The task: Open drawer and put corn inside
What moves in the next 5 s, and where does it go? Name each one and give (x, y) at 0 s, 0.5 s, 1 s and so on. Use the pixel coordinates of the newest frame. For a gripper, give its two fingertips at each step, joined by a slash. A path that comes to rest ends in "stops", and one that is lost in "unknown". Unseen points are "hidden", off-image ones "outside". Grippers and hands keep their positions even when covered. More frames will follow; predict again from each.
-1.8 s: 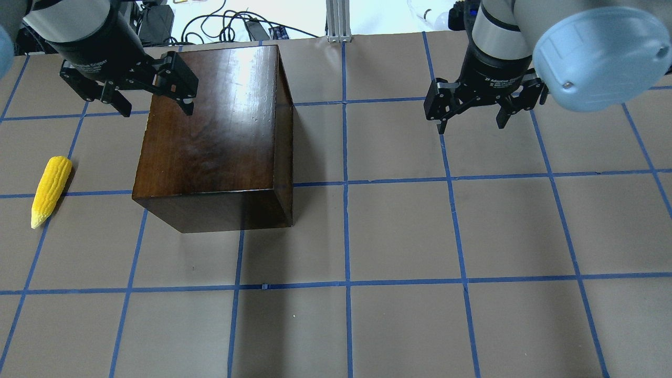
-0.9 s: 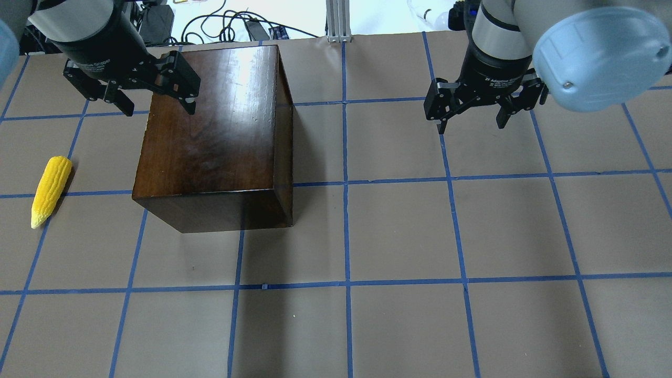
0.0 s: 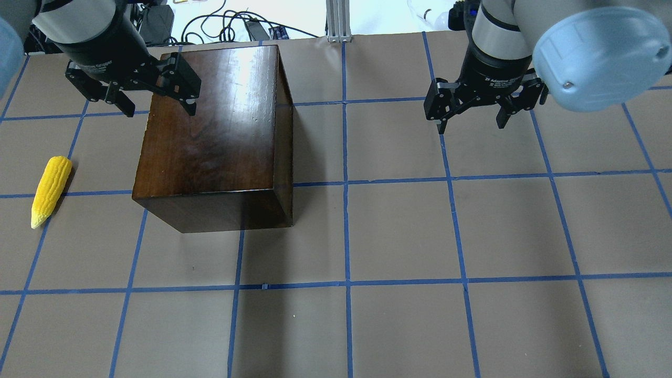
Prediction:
robot's left gripper: (136, 112)/(192, 111) (139, 116)/(195, 115) (138, 117)/(193, 115) (115, 111)/(169, 109) (73, 116)/(119, 116) (77, 132)/(115, 131) (94, 138)/(128, 134) (106, 139)/(137, 133) (107, 142)/(137, 135) (115, 144)/(144, 135) (121, 149)/(149, 139)

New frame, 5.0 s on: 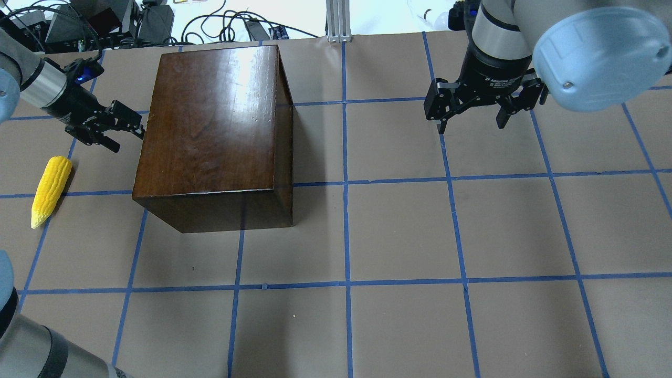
light wooden drawer with dark front: hidden hidden hidden (199, 134) (182, 136) (169, 138) (159, 140) (153, 141) (148, 142) stops
robot's left gripper: (121, 149)/(149, 139) (125, 150)/(152, 140) (126, 149)/(153, 140) (119, 146)/(147, 137) (103, 148)/(131, 137) (88, 154)/(117, 142) (76, 157)/(105, 144) (65, 157)/(95, 145) (57, 160)/(88, 148) (41, 151)/(73, 139) (25, 155)/(59, 150)

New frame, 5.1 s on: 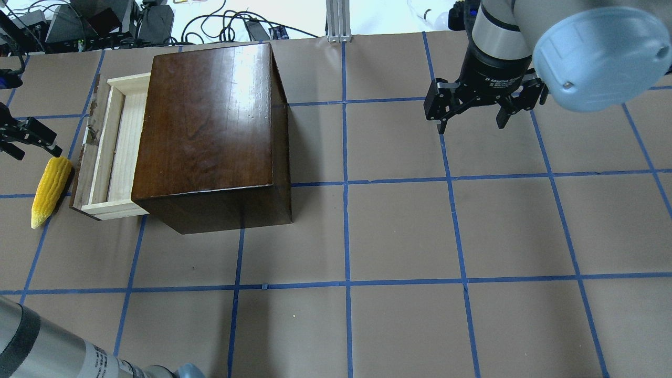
yellow corn cob: (50, 190) (50, 190) (50, 190) (50, 190) (47, 190) (48, 189) (40, 180) (45, 160) (66, 135) (88, 112) (103, 120)
robot's left gripper: (25, 156)/(59, 153) (15, 165)/(49, 167) (28, 175)/(59, 178) (35, 174)/(64, 180) (45, 177)/(61, 181) (51, 178)/(59, 180) (46, 172)/(54, 173) (24, 149)/(33, 150) (33, 112)/(44, 112) (86, 97)/(97, 99) (106, 107)/(116, 108)

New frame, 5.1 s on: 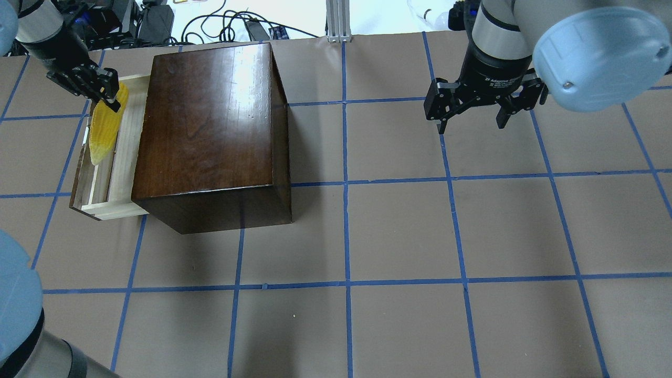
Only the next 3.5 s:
yellow corn cob: (107, 123) (112, 129) (120, 135) stops
robot's left gripper: (108, 110)/(118, 110) (111, 115)/(121, 115) (102, 116)/(127, 116) (83, 105)/(124, 106) (89, 85)/(135, 84) (146, 82)/(198, 83) (162, 114)/(217, 113) (159, 111)/(213, 108)

